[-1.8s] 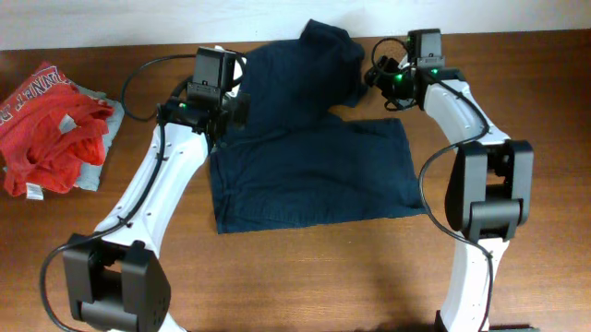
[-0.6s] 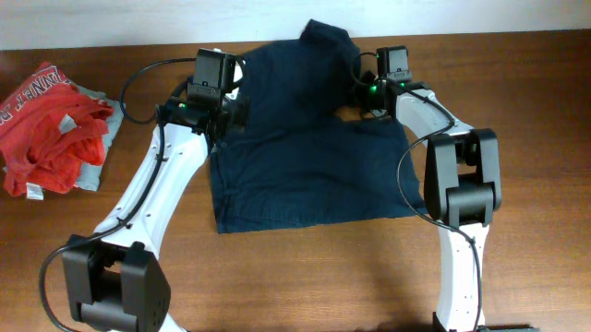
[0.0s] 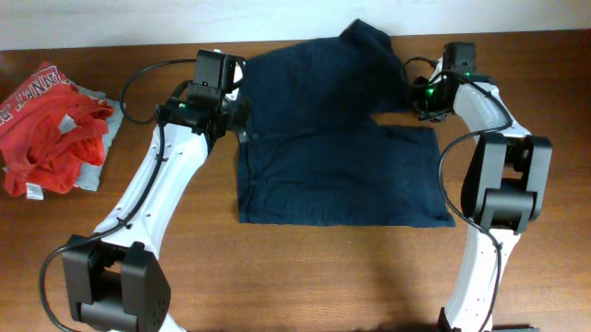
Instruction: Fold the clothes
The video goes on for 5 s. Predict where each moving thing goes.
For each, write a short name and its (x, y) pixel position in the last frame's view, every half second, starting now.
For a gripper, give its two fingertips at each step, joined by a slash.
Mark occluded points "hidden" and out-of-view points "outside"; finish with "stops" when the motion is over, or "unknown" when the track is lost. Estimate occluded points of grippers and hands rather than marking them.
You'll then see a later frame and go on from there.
navy blue shorts: (333, 136) (333, 136) (333, 136) (333, 136) (333, 136) (333, 136) (333, 137) (326, 138) (323, 139) (318, 136) (311, 132)
robot's left gripper: (219, 103)/(233, 106) (215, 109)/(231, 113) (184, 106)/(211, 109) (183, 157)/(210, 156) (208, 197)/(230, 195) (236, 208)/(257, 209) (253, 213)/(253, 213) (232, 209)/(232, 209) (231, 207)/(231, 207) (230, 207)/(230, 207) (210, 183)/(210, 183)
robot's right gripper: (401, 99)/(417, 108) (412, 109)/(450, 121) (440, 112)/(488, 125) (472, 163)/(527, 190) (428, 218)/(473, 238) (417, 226)/(460, 245) (419, 225)/(458, 243) (414, 221)/(443, 234) (397, 237)/(423, 250) (402, 245)/(402, 245) (417, 221)/(418, 221)

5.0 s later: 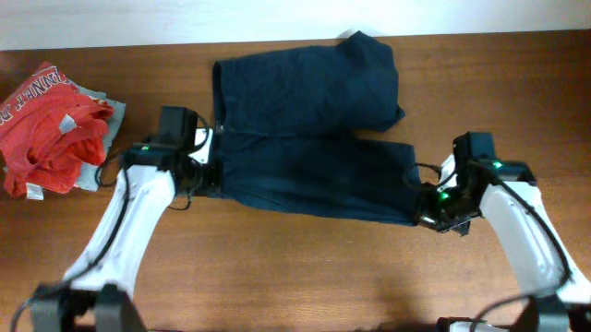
navy blue shorts: (311, 132) (303, 155) (303, 155) (300, 146) (294, 129) (289, 122) stops
robot's left gripper: (210, 183)/(210, 183) (197, 190)/(197, 190) (193, 174)/(193, 174) (197, 135)/(197, 135) (189, 105)/(189, 105) (164, 76)/(208, 70) (180, 116)/(223, 116) (147, 105)/(193, 101) (128, 99)/(178, 92) (141, 115)/(188, 110) (145, 117)/(191, 115)
robot's right gripper: (417, 221)/(418, 221) (433, 241)/(434, 241) (431, 187)/(431, 187) (407, 143)/(407, 143) (376, 100)/(377, 100) (362, 81)/(402, 80) (341, 104)/(376, 100) (306, 104)/(340, 94) (286, 95)/(318, 84) (316, 88)/(349, 85) (327, 114)/(331, 114)

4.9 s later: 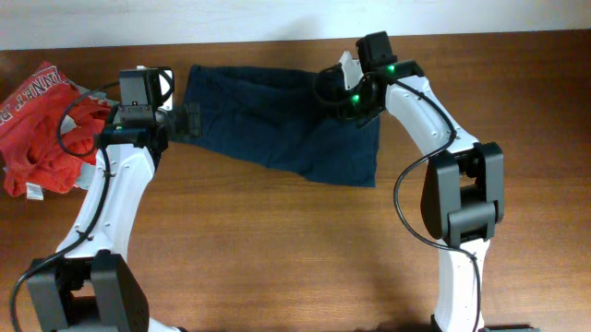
navy blue shorts: (288, 123) (288, 123) (315, 138) (337, 147) (341, 148) (339, 149) (328, 154) (318, 160) stops
robot's left gripper: (145, 117)/(191, 115) (145, 118)/(191, 116) (146, 123)/(192, 122) (166, 111)/(208, 115) (222, 123)/(240, 129) (243, 140)/(243, 140) (230, 177)/(230, 177) (217, 168)/(217, 168) (182, 153)/(182, 153) (189, 158)/(189, 158) (206, 162)/(223, 161)
robot's right gripper: (330, 112)/(335, 112) (342, 135)/(350, 135) (385, 167)/(385, 167) (395, 165)/(423, 164) (395, 126)/(428, 126) (394, 126)/(426, 126) (393, 125)/(426, 125) (385, 118)/(411, 119) (376, 150)/(392, 152) (387, 159)/(400, 161) (387, 159)/(400, 162)

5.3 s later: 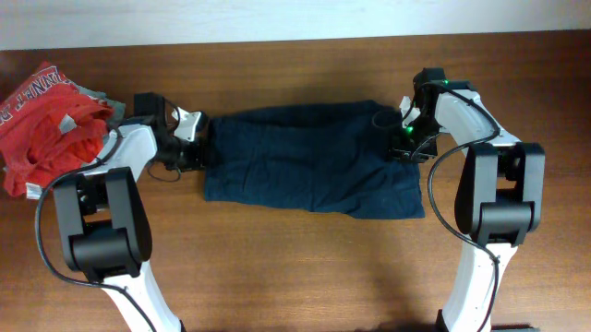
navy blue shorts: (318, 160) (312, 160) (310, 158) (315, 153) (333, 150) (348, 153) (363, 149) (386, 148) (392, 150) (400, 150) (409, 150)
robot's left gripper: (209, 163)/(224, 161) (231, 164)/(231, 164) (198, 146)/(199, 146) (240, 132)/(241, 132) (299, 115)/(300, 115) (335, 133)/(336, 133) (332, 125)/(332, 126) (374, 132)/(376, 135) (363, 126)/(363, 126) (290, 113)/(290, 113) (284, 114)/(284, 114)
robot's right gripper: (387, 160)/(400, 162) (387, 159)/(400, 162) (380, 162)/(392, 165) (376, 159)/(383, 160) (376, 158)/(382, 159) (360, 150)/(386, 156) (433, 90)/(462, 107) (439, 92)/(464, 109) (435, 104)/(461, 118) (386, 109)/(419, 123) (409, 140)/(410, 140)

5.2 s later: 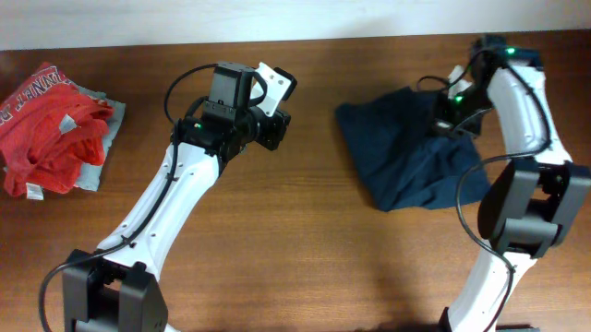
navy blue shorts: (413, 150) (403, 154) (342, 161) (307, 163) (308, 163) (309, 163) (309, 163) (310, 162) (316, 163) (322, 167) (323, 169)
robot's left gripper: (283, 114)/(283, 114) (249, 105)/(249, 105) (185, 95)/(185, 95) (199, 97)/(199, 97) (268, 96)/(268, 96) (289, 99)/(296, 103) (295, 133)/(311, 144) (298, 142)/(314, 155) (333, 138)/(334, 139) (342, 161)/(344, 162) (339, 157)/(365, 191)
robot's right gripper: (429, 134)/(430, 134) (402, 134)/(403, 134) (309, 137)/(309, 137) (293, 130)/(320, 128) (361, 144)/(361, 144) (363, 170)/(363, 170) (363, 170)/(363, 170) (363, 170)/(363, 170) (363, 171)/(363, 171) (362, 169)/(362, 169) (380, 124)/(391, 130)

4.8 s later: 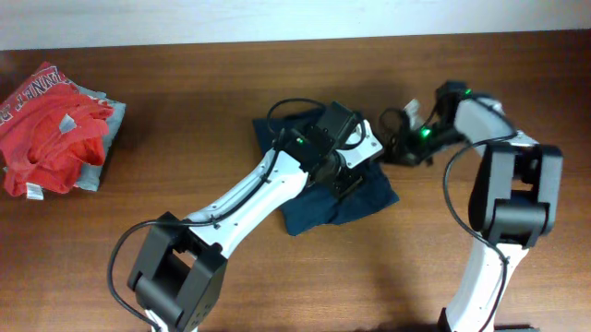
navy blue shorts: (323, 169) (323, 169) (323, 169) (330, 168) (342, 166) (351, 165) (346, 164) (344, 165) (327, 153) (306, 138) (281, 126)
robot's left gripper: (342, 160)/(362, 186) (319, 137)/(349, 166) (223, 100)/(265, 109) (215, 101)/(258, 108) (222, 102)/(264, 111) (303, 152)/(303, 152) (295, 165)/(295, 165) (355, 164)/(355, 164) (366, 196)/(366, 196) (337, 187)/(337, 187) (243, 151)/(245, 152)
robot's right gripper: (378, 155)/(384, 159) (365, 126)/(380, 131) (352, 149)/(367, 149) (372, 157)/(372, 157) (366, 120)/(401, 125) (430, 94)/(465, 110) (429, 96)/(464, 112) (430, 96)/(465, 112) (430, 98)/(465, 114) (433, 104)/(470, 118) (435, 102)/(472, 116)

